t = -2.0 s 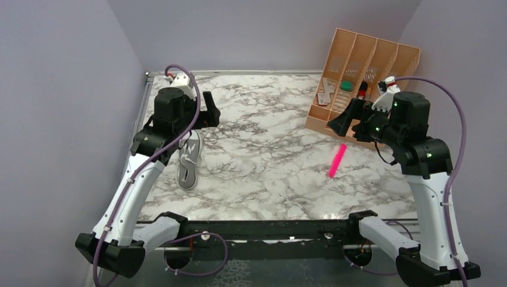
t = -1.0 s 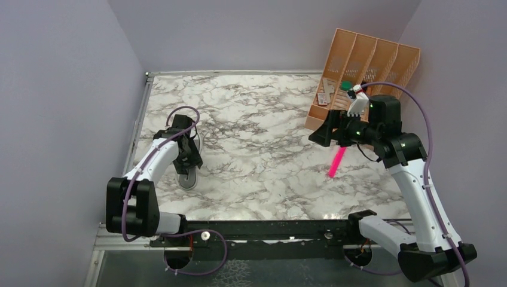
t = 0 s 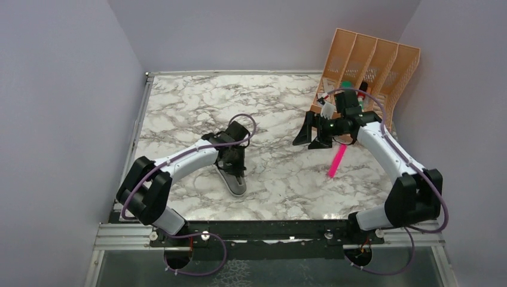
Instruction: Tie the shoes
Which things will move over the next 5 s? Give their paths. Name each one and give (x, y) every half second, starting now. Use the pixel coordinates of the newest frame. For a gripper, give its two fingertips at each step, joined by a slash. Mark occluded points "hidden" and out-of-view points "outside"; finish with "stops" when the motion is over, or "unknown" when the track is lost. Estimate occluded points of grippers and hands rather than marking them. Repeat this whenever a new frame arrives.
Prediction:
grey sneaker with white laces: (227, 168) (226, 172) (226, 173) (227, 171) (233, 170) (253, 163) stops
robot's left gripper: (243, 175)/(243, 175) (230, 183)/(230, 183) (229, 184)/(229, 184) (232, 181)/(232, 181) (242, 178)/(242, 178) (270, 171)/(270, 171) (238, 158)/(254, 159) (226, 161)/(237, 164) (235, 157)/(242, 161) (239, 168)/(242, 170) (243, 169)/(244, 170)
robot's right gripper: (294, 143)/(307, 148) (247, 150)/(259, 153) (243, 147)/(253, 150) (239, 145)/(248, 147) (268, 151)/(268, 151) (305, 138)/(305, 138) (300, 138)/(300, 138) (296, 136)/(296, 136) stops

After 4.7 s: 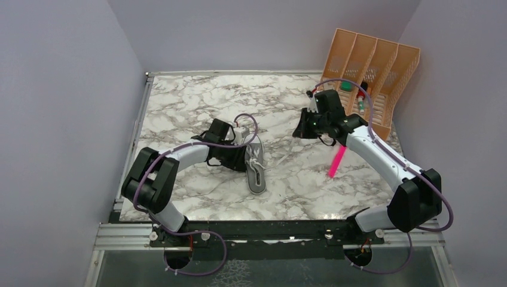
robot's left gripper: (240, 168)/(246, 170) (239, 171)/(239, 171) (242, 174)/(242, 174) (243, 172)/(243, 172) (244, 171)/(244, 171) (250, 155)/(250, 155) (249, 158)/(249, 158) (249, 159)/(249, 159) (248, 158)/(248, 158) (248, 154)/(249, 154) (251, 154)/(252, 154)
robot's right gripper: (294, 135)/(294, 135) (293, 134)/(293, 134) (246, 129)/(246, 129) (223, 142)/(223, 142) (223, 147)/(230, 151) (258, 148)/(266, 148) (259, 151)/(265, 150) (258, 158)/(261, 157) (258, 159)/(259, 159) stops

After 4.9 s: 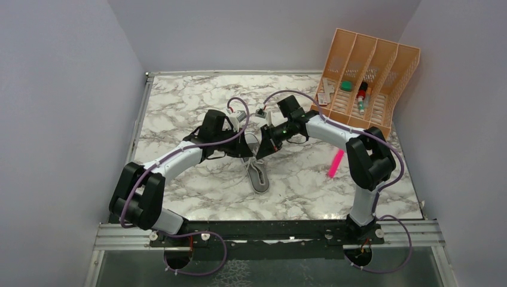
robot's right gripper: (256, 158)/(256, 158) (256, 157)/(256, 157) (257, 158)/(257, 158) (256, 158)/(256, 158) (255, 157)/(255, 157) (255, 157)/(255, 157) (255, 154)/(260, 153) (242, 183)/(252, 177) (223, 183)/(238, 181) (231, 184)/(244, 183) (232, 181)/(243, 181)

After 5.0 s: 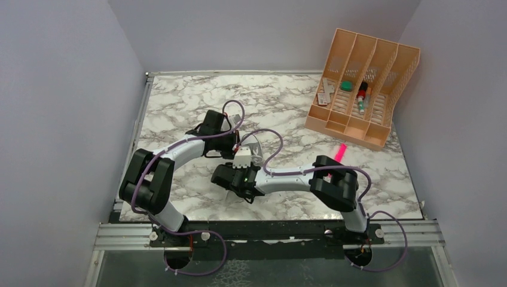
robot's left gripper: (248, 159)/(248, 159) (251, 162)/(251, 162) (251, 160)/(251, 160) (252, 159)/(252, 159) (252, 157)/(252, 157) (252, 156)/(252, 156) (252, 156)/(252, 156) (241, 158)/(249, 157) (238, 154)/(250, 157) (252, 154)/(257, 157) (254, 155)/(259, 159)
robot's right gripper: (231, 182)/(243, 181) (245, 190)/(245, 190) (251, 182)/(251, 182) (256, 146)/(256, 146) (255, 136)/(255, 136) (251, 135)/(251, 135) (256, 141)/(256, 141) stops

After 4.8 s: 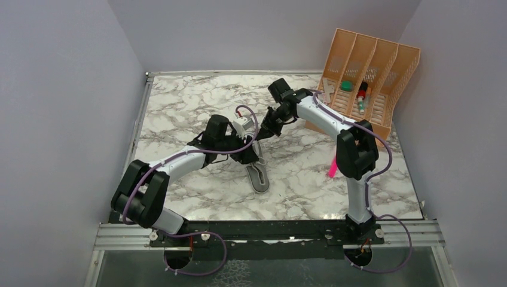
robot's right gripper: (256, 140)/(256, 140) (255, 140)/(255, 140) (253, 144)/(253, 144) (250, 147)/(250, 147) (253, 148)/(253, 148) (256, 148)/(256, 148) (257, 150)/(257, 150) (258, 151)/(258, 151) (256, 148)/(256, 148) (255, 154)/(256, 154) (260, 150)/(272, 150)

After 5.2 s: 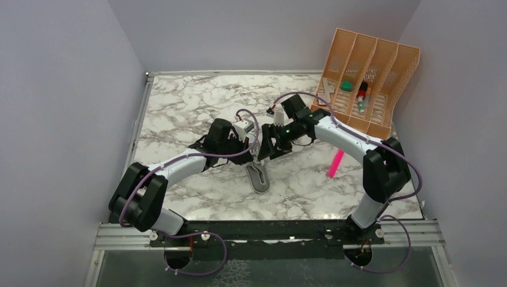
robot's left gripper: (253, 159)/(253, 159) (254, 155)/(254, 155) (253, 156)/(254, 157) (228, 156)/(240, 152) (237, 162)/(249, 163) (241, 172)/(249, 172) (243, 171)/(243, 171) (223, 173)/(223, 173) (197, 173)/(197, 173) (187, 180)/(187, 180) (181, 173)/(195, 163)
robot's right gripper: (258, 159)/(269, 159) (256, 164)/(263, 163) (262, 165)/(262, 165) (264, 164)/(264, 164) (263, 164)/(263, 164) (262, 163)/(262, 163) (265, 164)/(265, 164) (295, 158)/(295, 158) (316, 150)/(316, 150) (318, 154)/(318, 154) (310, 145)/(310, 145)

